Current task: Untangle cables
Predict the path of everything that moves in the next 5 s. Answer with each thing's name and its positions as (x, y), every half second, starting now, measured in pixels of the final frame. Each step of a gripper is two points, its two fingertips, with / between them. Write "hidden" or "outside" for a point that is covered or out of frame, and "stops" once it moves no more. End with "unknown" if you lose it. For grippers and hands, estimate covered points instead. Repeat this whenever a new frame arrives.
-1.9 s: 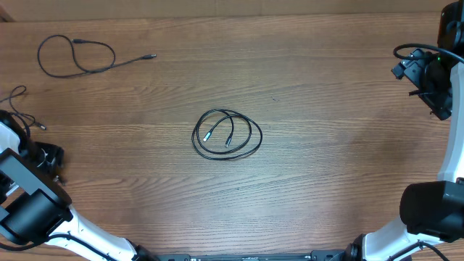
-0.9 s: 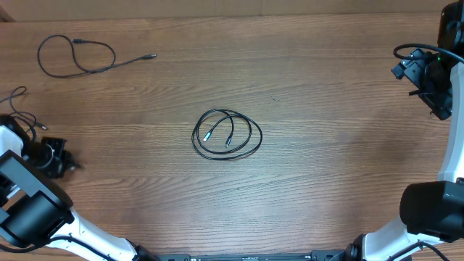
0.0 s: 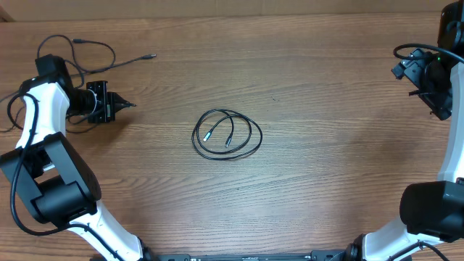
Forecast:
thick black cable with silver plugs: (227, 134) (227, 134) (227, 134) (227, 134) (227, 134) (227, 134) (227, 134) (231, 128) (242, 94) (249, 76) (251, 110)
robot's left gripper: (128, 104)/(128, 104) (131, 103)/(130, 90) (122, 91)/(129, 76) (170, 86)/(190, 82) (213, 103)/(235, 114) (209, 107)/(224, 116) (208, 110)/(222, 120) (214, 116)/(214, 116) (226, 61)/(226, 61) (232, 20)/(232, 20) (208, 85)/(208, 85)

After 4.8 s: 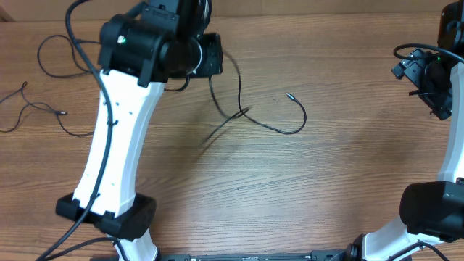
thick black cable with silver plugs: (243, 103) (262, 122) (257, 143) (257, 143) (257, 143) (256, 139) (250, 118) (204, 65) (180, 95) (156, 124) (128, 133)
robot's left gripper: (211, 66)/(211, 66) (221, 103)/(225, 101) (215, 107)/(241, 97) (195, 121)/(225, 120) (200, 144)/(221, 143) (209, 147)/(209, 147) (209, 99)/(209, 99) (189, 32)/(189, 32) (179, 54)/(179, 54) (106, 106)/(106, 106) (83, 136)/(83, 135)

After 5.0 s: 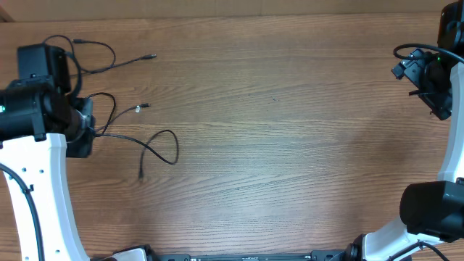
thick black cable with silver plugs: (128, 133) (108, 134) (80, 146) (66, 155) (59, 159) stops
robot's left gripper: (83, 136)/(83, 135) (69, 127)/(69, 126) (21, 171)/(21, 171) outside (17, 129)/(35, 105) (69, 116)/(98, 106) (70, 112)/(97, 108) (74, 107)/(74, 107) (55, 96)/(75, 89) (70, 105)/(90, 101) (73, 112)/(91, 109)

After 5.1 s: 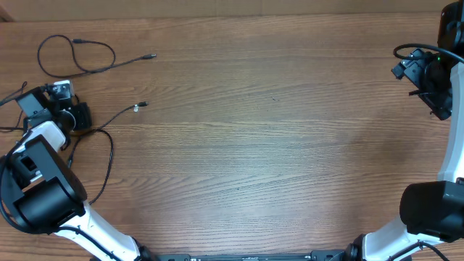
thick black cable with silver plugs: (59, 159) (60, 160) (61, 160) (66, 166) (72, 183) (71, 192) (70, 194) (69, 196) stops
robot's left gripper: (70, 113)/(89, 110) (79, 112)/(80, 112) (74, 90)/(75, 90) (91, 107)/(91, 107) (81, 108)/(81, 108) (64, 146)/(64, 146) (39, 154)/(39, 154) outside outside (47, 178)/(50, 152) (96, 182)/(100, 157)

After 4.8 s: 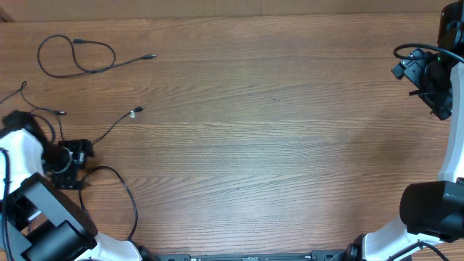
thick black cable with silver plugs: (68, 199) (68, 198) (68, 198) (66, 190) (63, 180) (58, 182) (49, 190) (41, 198) stops
robot's left gripper: (90, 184)/(94, 158) (104, 183)/(106, 161) (100, 168)/(100, 168) (84, 135)/(84, 135) (65, 126)/(65, 126) (44, 134)/(44, 134) (5, 167)/(5, 167) outside outside outside/(0, 220) (18, 252)/(24, 221)

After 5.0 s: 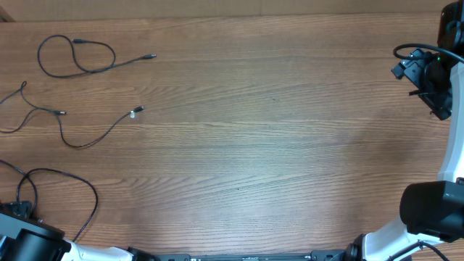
thick black cable with silver plugs: (43, 199) (43, 199) (43, 199) (49, 196) (53, 194) (53, 194) (55, 194) (64, 192) (75, 189) stops
robot's left gripper: (18, 253)/(24, 221) (18, 252)/(24, 220) (28, 240)/(31, 219) (43, 221)/(43, 211) (38, 209)/(35, 187) (18, 229)/(18, 226) (28, 236)/(28, 236) (49, 226)/(49, 226) (71, 212)/(71, 212) (43, 185)/(42, 182) (131, 128)/(147, 107)

